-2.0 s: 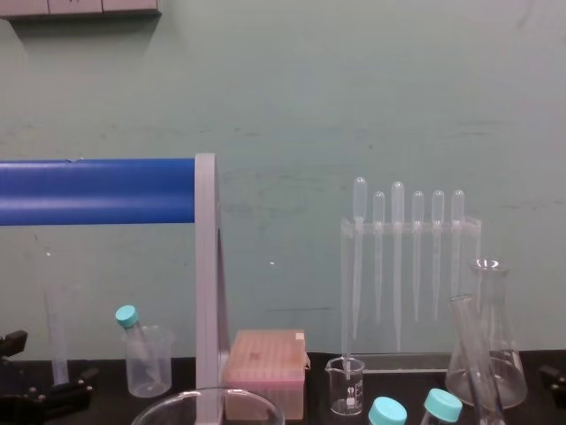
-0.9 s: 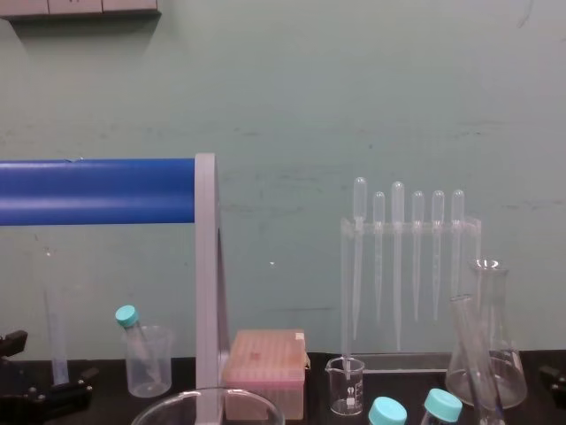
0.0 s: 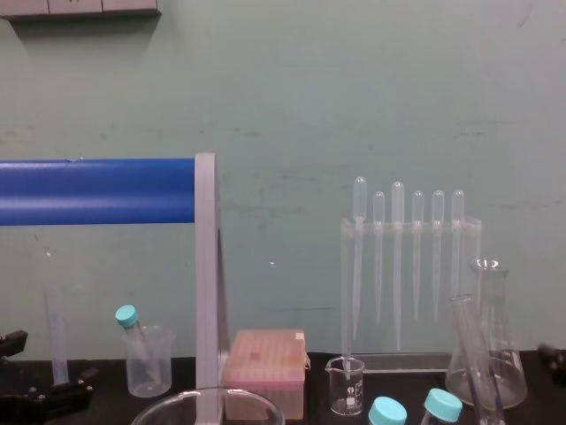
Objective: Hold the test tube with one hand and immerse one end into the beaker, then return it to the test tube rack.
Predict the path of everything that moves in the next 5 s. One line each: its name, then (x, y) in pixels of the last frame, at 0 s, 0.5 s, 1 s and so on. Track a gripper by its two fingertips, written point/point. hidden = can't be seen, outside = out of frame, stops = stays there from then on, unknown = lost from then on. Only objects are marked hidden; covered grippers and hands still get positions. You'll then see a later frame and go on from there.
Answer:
glass test tube with liquid: (490, 419) (490, 419) (490, 419) (490, 419) (490, 419) (490, 419) (490, 419) (490, 419) (493, 419) (494, 418) (496, 403)
right gripper: (542, 354)/(564, 340) (510, 240)/(564, 211) (455, 248)/(493, 213) (455, 310)/(491, 270) (446, 341)/(481, 299) (439, 348)/(473, 307) (439, 346)/(470, 309) (440, 343)/(469, 310) (447, 336)/(467, 313) (452, 331)/(466, 315) (456, 313)/(470, 300)

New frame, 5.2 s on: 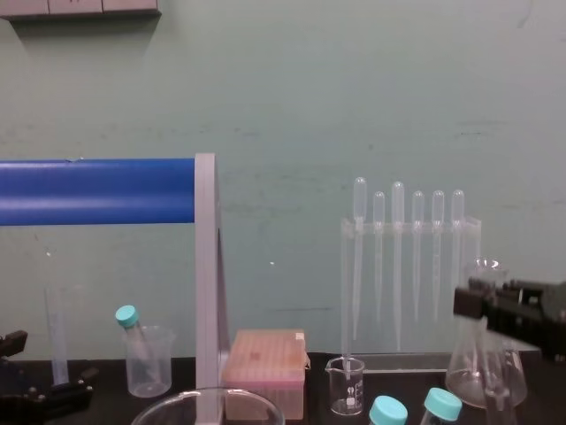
glass test tube with liquid: (498, 392) (510, 298) (493, 280) (487, 282) (488, 282) (488, 281) (487, 278) (430, 235) (326, 220) (218, 241) (193, 289)
right gripper: (459, 301)/(473, 290) (486, 197)/(502, 190) (473, 187)/(490, 181) (468, 191)/(485, 184) (468, 190)/(485, 184) (469, 189)/(486, 183) (467, 187)/(484, 181) (416, 137)/(433, 132) (312, 110)/(328, 105) (193, 119)/(210, 113) (161, 174)/(178, 167)

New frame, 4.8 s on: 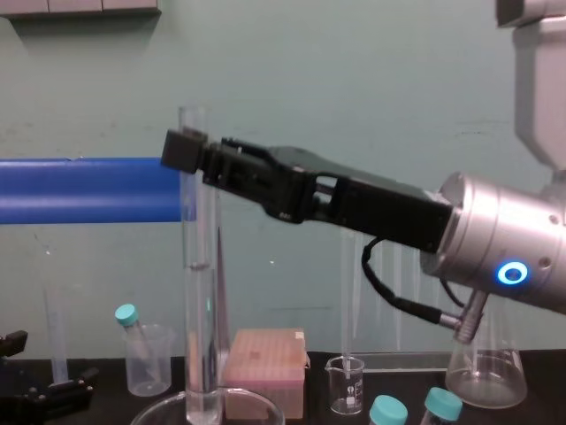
glass test tube with liquid: (199, 269) (185, 318) (193, 370) (196, 388) stops
right gripper: (170, 149)/(186, 143) (148, 212)/(165, 203) (151, 270)/(166, 257) (152, 291)/(167, 278) stops

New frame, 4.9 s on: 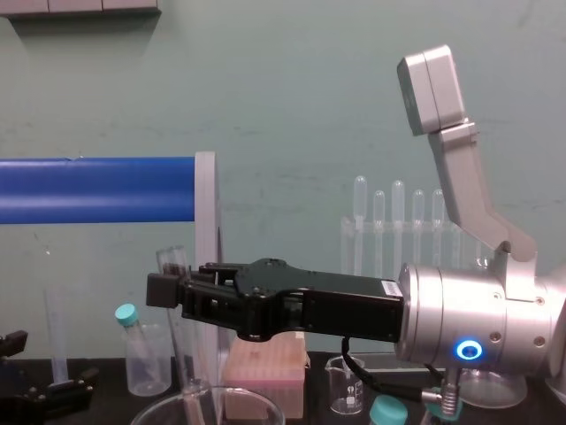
glass test tube with liquid: (197, 386) (197, 386) (197, 386) (197, 386) (197, 386) (197, 386) (197, 386) (197, 386) (197, 386) (194, 324) (282, 173)
right gripper: (153, 290)/(168, 277) (153, 290)/(168, 277) (153, 290)/(168, 277) (153, 290)/(168, 277) (153, 290)/(168, 277) (153, 290)/(168, 277) (153, 290)/(168, 277) (153, 290)/(168, 277) (153, 290)/(168, 277) (159, 221)/(175, 212) (267, 68)/(283, 63)

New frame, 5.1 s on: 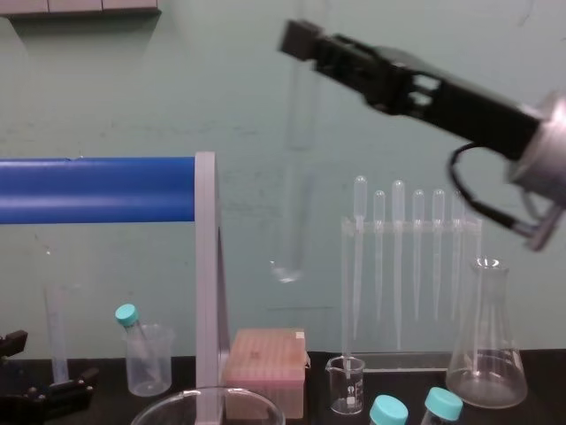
glass test tube with liquid: (300, 143) (448, 184) (520, 252) (517, 292) (509, 324) (501, 351) (499, 388) (499, 406) (498, 408) (493, 412) (492, 418)
right gripper: (288, 37)/(304, 34) (434, 81)/(451, 75) (498, 146)/(515, 141) (491, 188)/(508, 182) (481, 222)/(497, 216) (471, 251)/(486, 244) (467, 291)/(481, 284) (465, 311)/(479, 302) (462, 314)/(478, 304) (457, 316)/(479, 301) (453, 294)/(484, 275)

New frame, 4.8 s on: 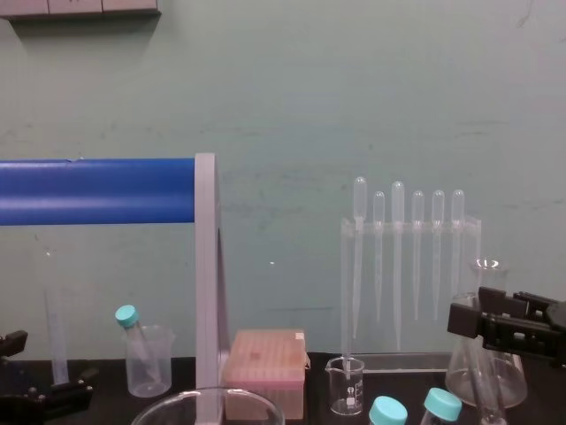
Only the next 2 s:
right gripper: (454, 319)/(483, 299) (452, 256)/(485, 239) (488, 190)/(534, 182) (509, 257)/(562, 252) (506, 320)/(558, 315)

